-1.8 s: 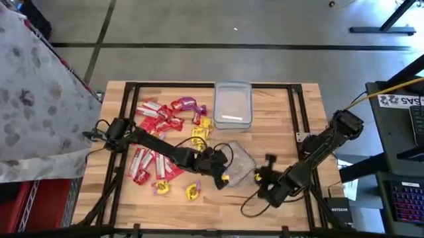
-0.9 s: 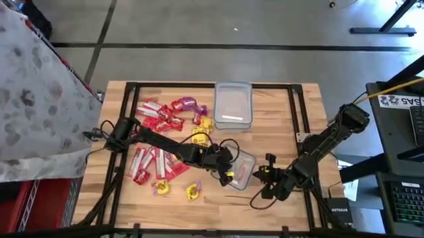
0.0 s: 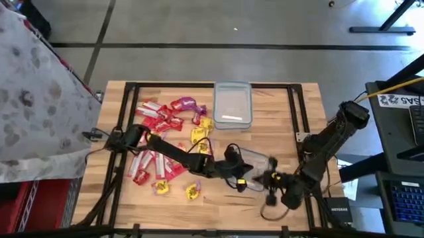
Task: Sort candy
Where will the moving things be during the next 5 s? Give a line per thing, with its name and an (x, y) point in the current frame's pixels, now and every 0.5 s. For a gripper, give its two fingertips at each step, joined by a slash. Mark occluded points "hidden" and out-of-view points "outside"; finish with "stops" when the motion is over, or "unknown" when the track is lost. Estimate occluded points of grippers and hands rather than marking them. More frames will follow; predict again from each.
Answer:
small clear lidded container: (249, 169) (247, 169) (244, 168) (242, 168) (242, 170) (242, 172) (247, 175) (258, 177) (274, 172) (287, 165) (287, 165)
left gripper: (237, 175)/(235, 171) (236, 173)/(234, 170) (235, 172)/(233, 169) (235, 171)/(233, 167) (233, 171)/(231, 168) (232, 172)/(230, 168) (235, 174)/(233, 171) (227, 175)/(224, 167) (212, 177)/(209, 166) (202, 173)/(200, 163) (207, 141)/(205, 130)
right gripper: (252, 180)/(252, 178) (252, 184)/(253, 182) (253, 188)/(253, 186) (253, 192)/(254, 190) (252, 193)/(252, 190) (250, 193)/(251, 190) (247, 188)/(248, 185) (255, 183)/(256, 180) (273, 177)/(275, 174) (286, 166)/(288, 164) (270, 145)/(272, 141)

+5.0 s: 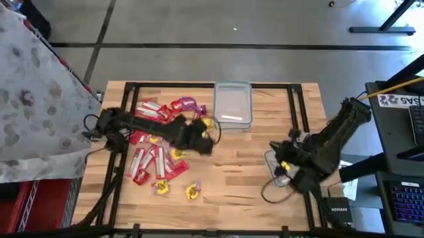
large clear container: (233, 107) (233, 107) (231, 104) (230, 101) (229, 108) (229, 148) (230, 171) (228, 180) (228, 181) (228, 180) (225, 177)
large blue-rimmed lid: (233, 103) (233, 103) (231, 100) (229, 97) (229, 104) (229, 146) (230, 170) (228, 180) (228, 181) (228, 180) (225, 177)
left gripper: (207, 141)/(205, 130) (207, 141)/(205, 130) (204, 155)/(202, 144) (202, 167)/(200, 156) (202, 167)/(201, 158) (208, 158)/(205, 157) (217, 170)/(215, 168) (222, 176)/(220, 174) (224, 180)/(222, 178) (226, 181)/(224, 179) (225, 177)/(223, 175)
right gripper: (270, 145)/(272, 141) (248, 140)/(246, 128) (246, 125)/(245, 118) (244, 114)/(244, 111) (246, 123)/(246, 120) (252, 164)/(252, 161) (249, 189)/(248, 186) (242, 203)/(241, 201) (249, 211)/(248, 206) (256, 208)/(254, 200) (256, 184)/(256, 177)

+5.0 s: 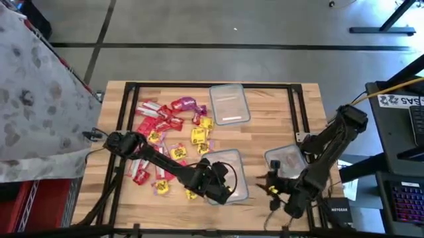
large clear container: (225, 177) (223, 175) (215, 178) (215, 179) (217, 178) (218, 178) (219, 176) (219, 174) (221, 172) stops
large blue-rimmed lid: (225, 177) (223, 175) (215, 178) (215, 179) (217, 178) (218, 178) (219, 176) (219, 174) (221, 171) stops
yellow candy with purple ends: (193, 191) (193, 191) hidden (185, 199) stops
left gripper: (225, 177)/(223, 175) (223, 175)/(221, 173) (215, 181)/(213, 178) (218, 181)/(216, 178) (220, 180)/(218, 178) (220, 180)/(218, 177) (220, 179)/(218, 176) (220, 178)/(218, 175) (220, 177)/(218, 174) stops
right gripper: (256, 184)/(256, 177) (248, 213)/(245, 206) (244, 186)/(244, 179) (244, 192)/(243, 186) (241, 193)/(241, 187) (240, 193)/(242, 187) (244, 198)/(245, 192) (248, 209)/(246, 203) (242, 209)/(241, 204) (236, 209)/(236, 205) (234, 204)/(236, 192)

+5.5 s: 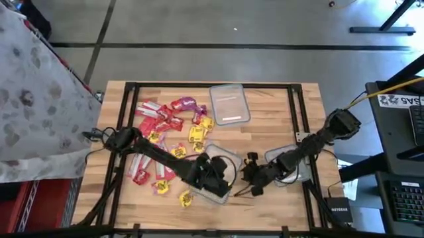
large clear container: (215, 174) (213, 175) (212, 176) (212, 175) (214, 170) (216, 169) (218, 168) (220, 167) stops
large blue-rimmed lid: (215, 174) (213, 175) (212, 176) (212, 174) (214, 169) (216, 167) (218, 167) (220, 166) (220, 165) stops
yellow candy with purple ends: (199, 147) (199, 147) (199, 147) (199, 146) (199, 146) (201, 144) (203, 141) (204, 139) stops
right gripper: (235, 195)/(240, 171) (236, 190)/(237, 182) (245, 189)/(243, 178) (247, 188)/(245, 176) (240, 187)/(239, 176) (241, 186)/(240, 175) (244, 184)/(243, 174) (248, 182)/(246, 173) (245, 187)/(244, 178) (240, 192)/(239, 184) (242, 188)/(241, 180)

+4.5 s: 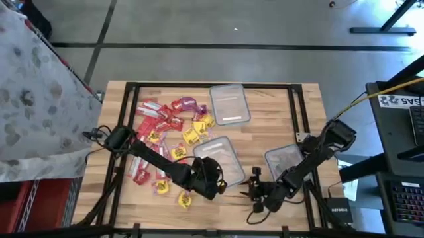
large clear container: (219, 165) (219, 164) (217, 165) (215, 167) (216, 168) (216, 168) (219, 167) (223, 164) (221, 166) (217, 171) (216, 174)
large blue-rimmed lid: (219, 163) (219, 163) (217, 164) (215, 167) (216, 167) (216, 167) (219, 166) (223, 163) (221, 165) (217, 171) (216, 174)
right gripper: (240, 192)/(239, 184) (242, 188)/(241, 180) (240, 186)/(239, 178) (238, 184)/(240, 176) (240, 177)/(242, 169) (242, 171)/(244, 163) (238, 178)/(238, 170) (230, 199)/(228, 190) (240, 185)/(239, 177) (240, 175)/(240, 169) (238, 185)/(237, 176)

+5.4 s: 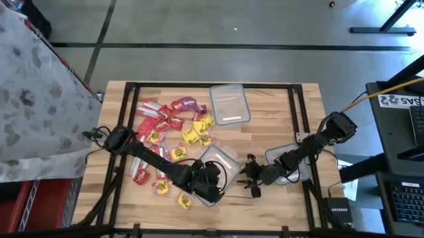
large clear container: (214, 176) (213, 177) (214, 178) (215, 177) (215, 176) (215, 176) (215, 176) (216, 168) (218, 159) (217, 161) (216, 162)
large blue-rimmed lid: (214, 175) (213, 177) (214, 178) (215, 177) (215, 176) (215, 175) (215, 175) (216, 166) (218, 155) (239, 127) (252, 125)
left gripper: (215, 176)/(213, 173) (213, 178)/(211, 175) (213, 179)/(211, 177) (213, 180)/(211, 177) (213, 179)/(211, 177) (213, 179)/(211, 177) (213, 179)/(211, 177) (211, 174)/(209, 172) (209, 169)/(206, 167) (207, 175)/(204, 173) (206, 178)/(203, 177)
right gripper: (237, 181)/(238, 173) (235, 186)/(236, 178) (246, 208)/(241, 201) (242, 207)/(238, 201) (235, 199)/(233, 194) (230, 193)/(228, 189) (230, 194)/(225, 186) (229, 185)/(225, 178) (227, 173)/(225, 169) (244, 146)/(242, 142) (255, 139)/(253, 136)

